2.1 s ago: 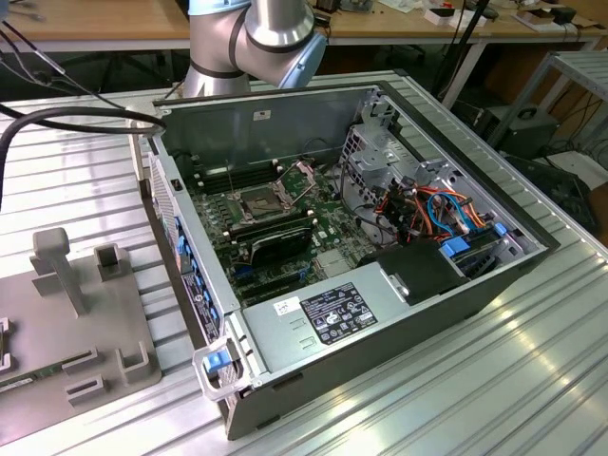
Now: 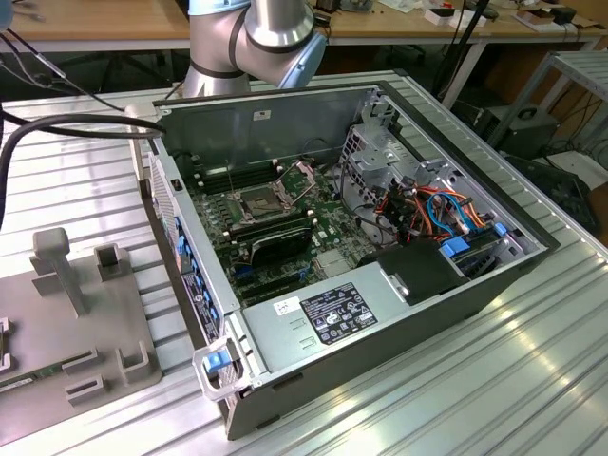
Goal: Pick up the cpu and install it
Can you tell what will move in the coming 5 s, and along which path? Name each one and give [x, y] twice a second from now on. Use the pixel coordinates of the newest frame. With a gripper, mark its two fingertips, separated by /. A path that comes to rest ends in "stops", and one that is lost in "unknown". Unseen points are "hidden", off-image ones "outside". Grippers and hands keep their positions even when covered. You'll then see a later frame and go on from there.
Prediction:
gripper: outside outside outside outside outside [1, 331]/outside [2, 332]/outside [2, 334]/outside [4, 336]/outside stops

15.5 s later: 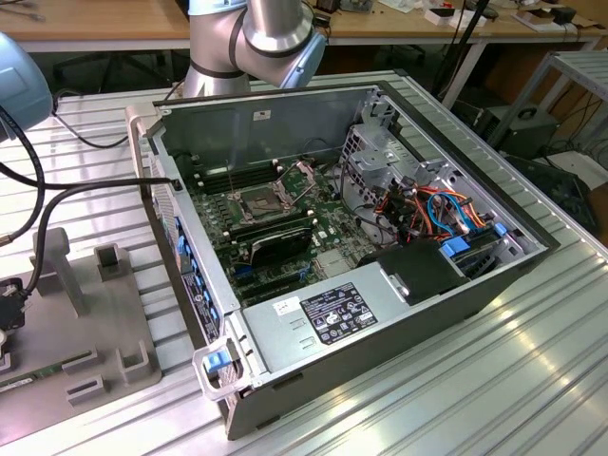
gripper: [7, 340]/outside [6, 341]/outside [5, 339]/outside outside outside outside outside outside outside outside outside

